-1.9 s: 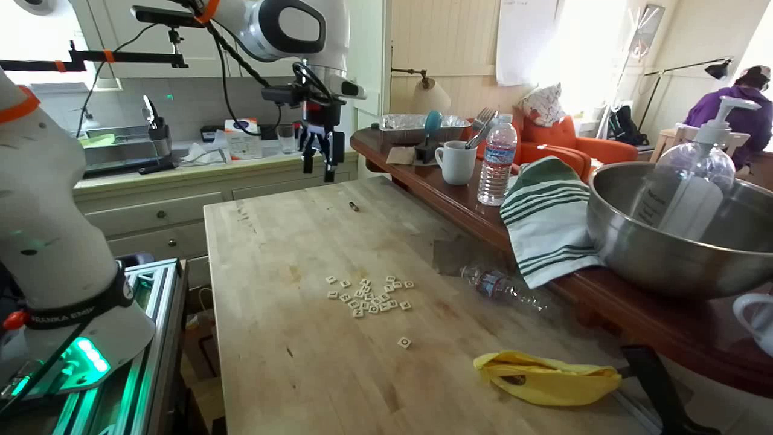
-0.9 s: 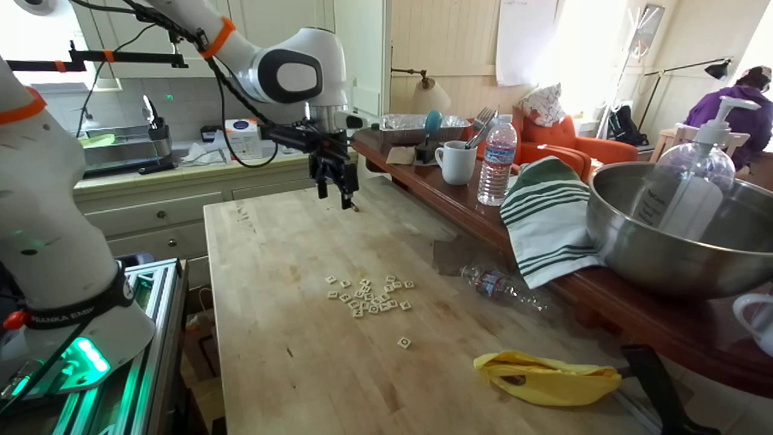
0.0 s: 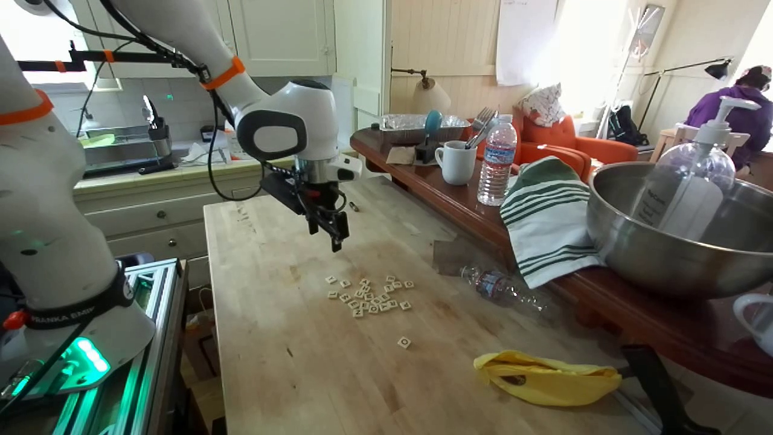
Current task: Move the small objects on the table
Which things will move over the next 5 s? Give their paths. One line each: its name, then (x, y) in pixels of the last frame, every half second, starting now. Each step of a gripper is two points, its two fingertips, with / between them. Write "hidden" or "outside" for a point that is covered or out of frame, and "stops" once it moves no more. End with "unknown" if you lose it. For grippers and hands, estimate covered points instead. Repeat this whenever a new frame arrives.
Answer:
cream letter tile: (331, 279) (331, 279) (331, 279) (331, 279) (331, 279) (333, 278) (338, 274) (343, 270) (347, 268) hidden hidden
gripper: (337, 249)/(315, 233) (338, 254)/(317, 240) (332, 263)/(324, 257) (329, 270)/(329, 270) (331, 275)/(330, 275) (338, 275)/(337, 275) (346, 269)/(346, 269) (350, 263)/(350, 263) (348, 263)/(347, 263) (346, 269)/(345, 269) (349, 279)/(349, 279)

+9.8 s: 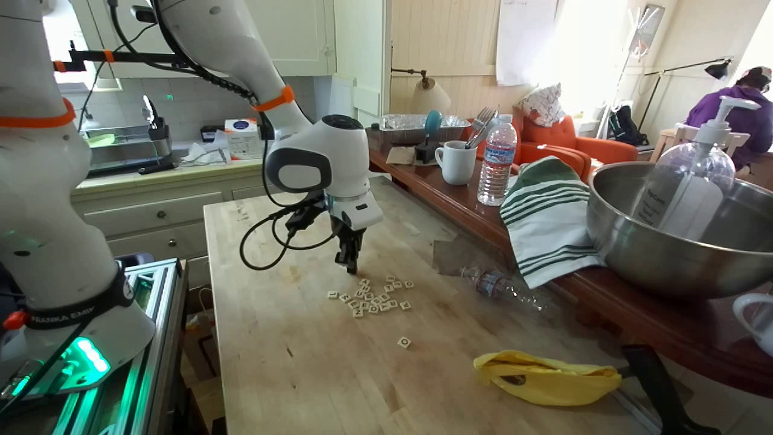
gripper: (352, 271)/(352, 271) (351, 271)/(351, 271) (350, 269)/(350, 268) (356, 273)/(356, 273) (370, 280)/(370, 280) (370, 279)/(370, 278) (369, 281)/(369, 281) (365, 272)/(365, 272) (363, 270)/(363, 269) (362, 272)/(362, 271) (357, 271)/(357, 270)

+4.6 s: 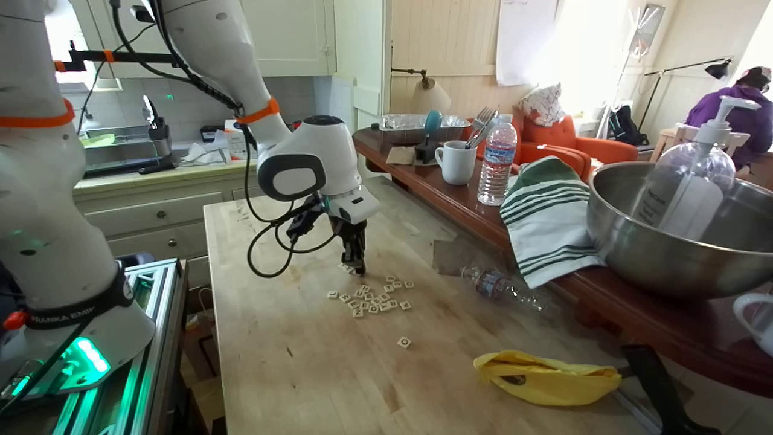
gripper: (361, 271)/(361, 271) (357, 271)/(357, 271) (355, 271)/(355, 271) (353, 271)/(354, 271) (357, 277)/(358, 277) (363, 284)/(363, 283) (368, 288)/(368, 288) (369, 282)/(369, 282) (365, 273)/(365, 272) stops

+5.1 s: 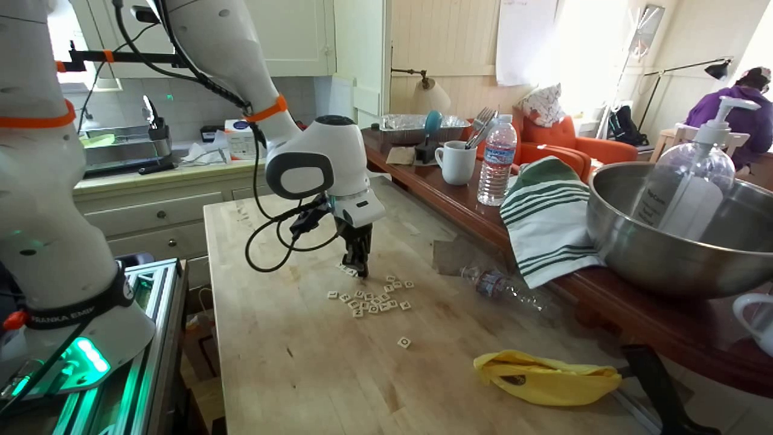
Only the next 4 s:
gripper: (364, 275)/(364, 274) (358, 275)/(358, 274) (356, 275)/(356, 275) (355, 276)/(355, 275) (352, 275)/(352, 275) (351, 272)/(351, 272) (350, 268)/(351, 266) (349, 268)/(349, 254) (355, 255)/(346, 237)

